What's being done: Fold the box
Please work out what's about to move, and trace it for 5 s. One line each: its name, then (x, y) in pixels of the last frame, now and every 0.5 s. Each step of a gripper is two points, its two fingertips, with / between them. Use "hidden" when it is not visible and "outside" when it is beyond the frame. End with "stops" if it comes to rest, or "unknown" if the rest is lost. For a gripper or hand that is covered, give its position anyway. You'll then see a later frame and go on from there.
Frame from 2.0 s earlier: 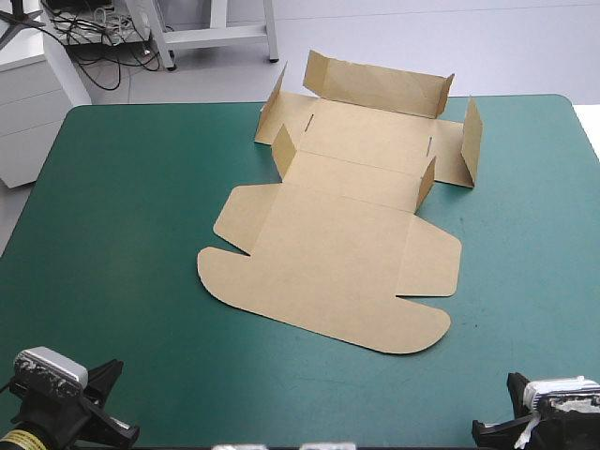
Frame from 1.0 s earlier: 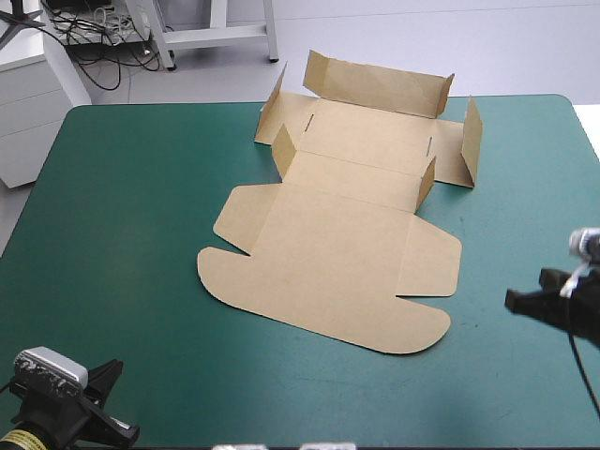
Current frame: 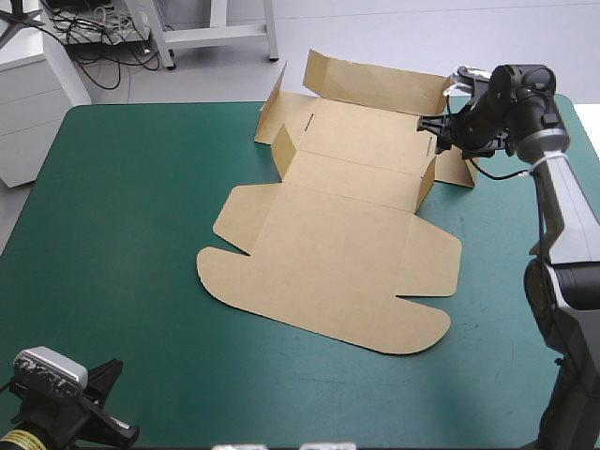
brown cardboard box: (345, 209) (345, 209) (343, 213) (331, 235) (320, 256) (307, 278) (291, 301) (286, 309) (288, 289) (290, 295) (290, 295)
right gripper: (437, 153)/(464, 157) (411, 191)/(438, 198) (413, 191)/(423, 194) (392, 196)/(401, 196) (371, 200)/(378, 198) (346, 204)/(351, 200) (304, 210)/(307, 205) (285, 211)/(286, 205) (293, 203)/(295, 198) (298, 182)/(305, 165) (427, 137)/(439, 121)

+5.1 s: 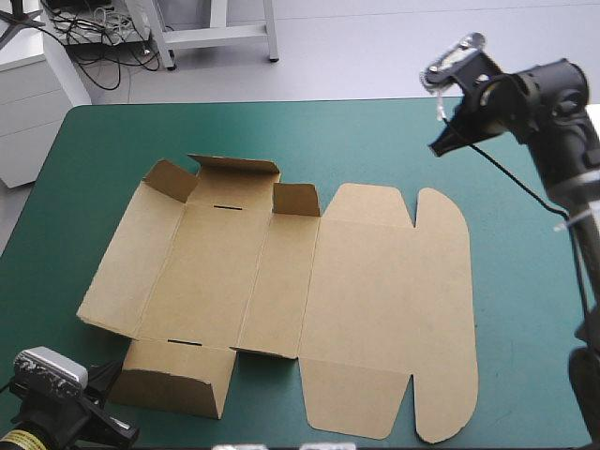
left gripper: (115, 361)/(122, 365) (115, 361)/(122, 365) (119, 344)/(125, 349) (132, 275)/(138, 279) (105, 228)/(111, 233) (27, 239)/(30, 250) (52, 244)/(57, 254) (91, 244)/(95, 254) (119, 255)/(110, 267) (138, 273)/(118, 285) (158, 285)/(137, 296)
right gripper: (461, 125)/(473, 110) (567, 253)/(581, 236) (520, 342)/(543, 329) (511, 338)/(541, 327) stops

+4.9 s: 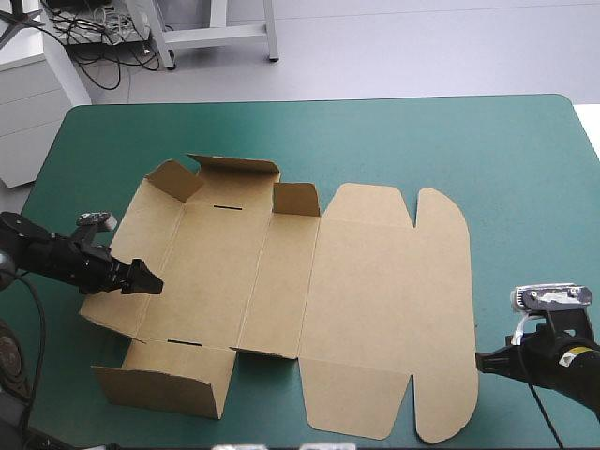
brown cardboard box: (291, 295) (299, 299) (297, 299) (296, 290) (312, 294) (339, 298) (366, 300) (377, 302) (386, 304) stops
left gripper: (161, 285)/(135, 296) (148, 287)/(143, 294) (145, 284)/(141, 291) (154, 251)/(149, 258) (190, 226)/(186, 232) (245, 203)/(244, 209) (304, 179)/(306, 186) (329, 177)/(331, 183) (349, 177)/(350, 183) (343, 185)/(345, 191) (343, 185)/(345, 191)
right gripper: (507, 338)/(537, 327) (506, 347)/(536, 333) (506, 347)/(536, 333) (506, 347)/(536, 333) (506, 347)/(536, 333) (506, 347)/(536, 333) (506, 347)/(536, 333) (502, 344)/(533, 332) (497, 342)/(525, 331) (482, 338)/(495, 331) (486, 316)/(499, 309)

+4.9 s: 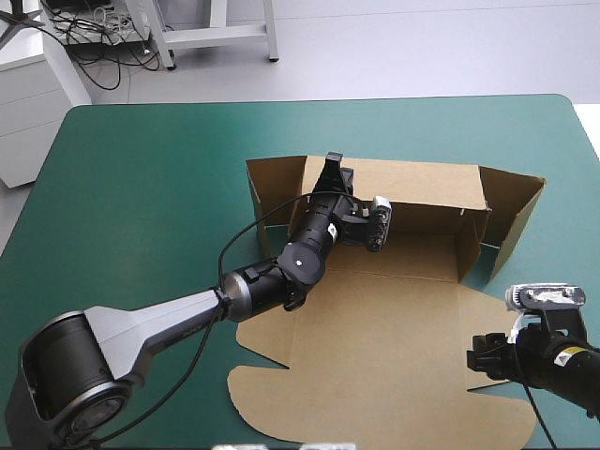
left gripper: (343, 185)/(345, 191) (343, 184)/(345, 190) (341, 200)/(342, 207) (341, 192)/(342, 199) (341, 187)/(343, 194) stops
right gripper: (473, 341)/(487, 335) (544, 200)/(549, 190) (513, 144)/(519, 139) (498, 156)/(504, 152) (500, 157)/(506, 153) (499, 166)/(505, 162) (497, 182)/(503, 178) (495, 198)/(501, 193) (493, 222)/(498, 217) (486, 253)/(491, 248) (486, 267)/(490, 262)

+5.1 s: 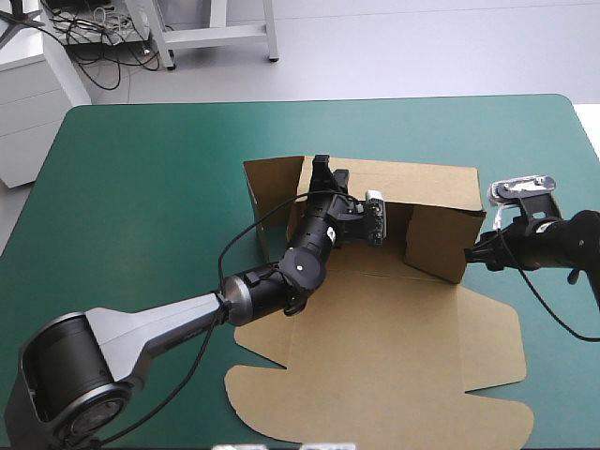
brown cardboard box: (375, 309) (377, 308) (376, 306) (370, 301) (372, 300) (375, 301) (384, 298) (390, 296) (379, 302) (368, 306) (362, 302)
left gripper: (340, 184)/(342, 190) (339, 183)/(341, 189) (336, 182)/(338, 188) (332, 180)/(334, 186) (331, 179)/(333, 186) (341, 167)/(343, 207) (363, 178)/(365, 223) (356, 172)/(358, 214) (198, 120)/(213, 147) (78, 138)/(101, 149) (74, 180)/(84, 189)
right gripper: (487, 269)/(490, 263) (480, 265)/(476, 237) (451, 247)/(464, 224) (445, 229)/(461, 213) (444, 223)/(460, 209) (444, 222)/(460, 209) (444, 215)/(458, 203) (443, 206)/(456, 196) (436, 201)/(449, 193) (424, 197)/(435, 193) (415, 189)/(430, 187)

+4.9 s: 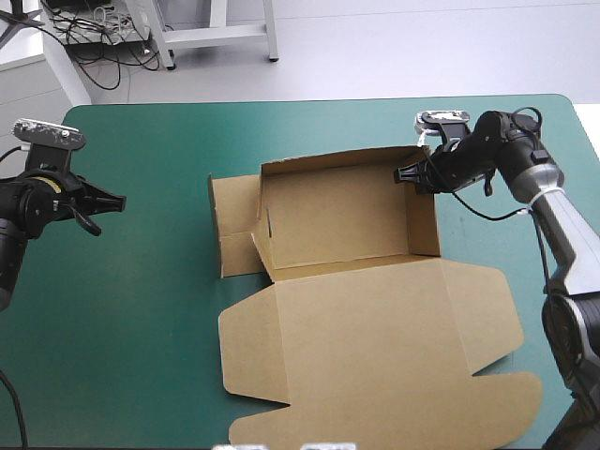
brown cardboard box: (364, 303) (357, 298) (357, 298) (357, 298) (357, 298) (357, 298) (355, 293) (342, 274) (327, 255) (327, 257) (310, 265)
left gripper: (71, 178)/(82, 188) (82, 186)/(89, 191) (68, 190)/(75, 196) (58, 206)/(63, 212) (63, 209)/(68, 215) (68, 209)/(73, 215) (86, 210)/(87, 230) (118, 208)/(122, 230) (154, 201)/(165, 220) (179, 198)/(183, 212) (187, 195)/(190, 206)
right gripper: (417, 193)/(427, 190) (411, 177)/(441, 176) (438, 160)/(474, 162) (439, 162)/(475, 164) (412, 195)/(440, 195) (413, 210)/(427, 207) (412, 203)/(425, 200) (410, 185)/(423, 182) (408, 168)/(422, 164) (405, 170)/(419, 166) (388, 181)/(402, 178)

